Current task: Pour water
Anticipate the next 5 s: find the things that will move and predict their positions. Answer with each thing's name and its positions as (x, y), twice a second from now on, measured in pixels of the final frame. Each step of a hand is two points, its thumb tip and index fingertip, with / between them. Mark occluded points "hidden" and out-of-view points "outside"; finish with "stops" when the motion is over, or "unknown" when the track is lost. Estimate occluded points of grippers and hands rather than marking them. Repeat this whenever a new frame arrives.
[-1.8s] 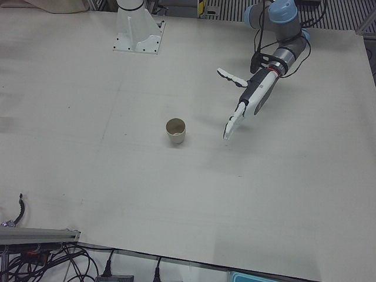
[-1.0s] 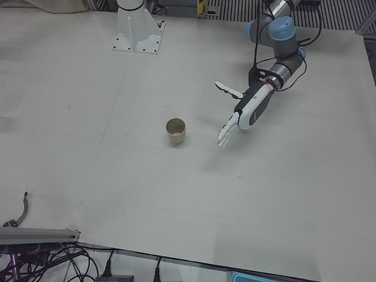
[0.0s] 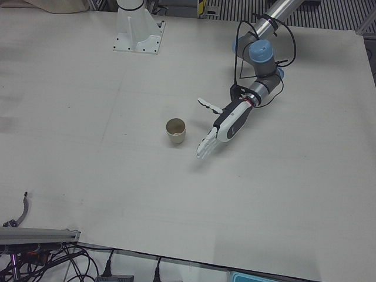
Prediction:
white five-fingered robot hand: (199, 99)/(198, 152) (196, 102)/(195, 151) (193, 104)/(193, 151) (190, 107)/(190, 151) (183, 108)/(182, 152) (178, 108)/(174, 152) (174, 110)/(169, 154) (172, 113)/(166, 154) (170, 116)/(164, 150) (167, 118)/(161, 142) (163, 118)/(159, 133)

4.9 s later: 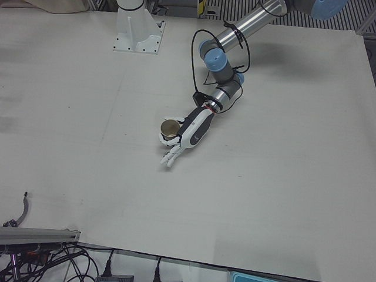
beige cup: (170, 132) (166, 125) (163, 121) (163, 120) (164, 120) (166, 121) (164, 119) (149, 115) (113, 108) (110, 107) (106, 106)
white five-fingered robot hand: (164, 119)/(160, 135) (157, 114)/(154, 129) (153, 110)/(151, 125) (153, 109)/(151, 125) (154, 108)/(152, 124) (155, 109)/(154, 125) (153, 108)/(152, 124) (139, 104)/(136, 119) (105, 97)/(99, 111) (102, 96)/(96, 110) (98, 94)/(92, 109)

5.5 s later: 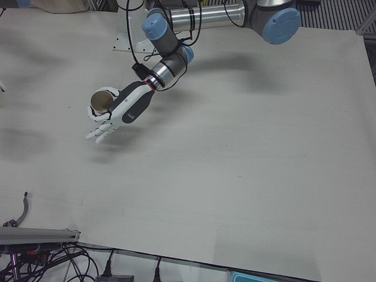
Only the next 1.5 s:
beige cup: (103, 105) (140, 114) (177, 124) (212, 134)
white five-fingered robot hand: (95, 93)/(89, 107) (131, 103)/(126, 118) (167, 114)/(164, 129) (201, 124)/(200, 139)

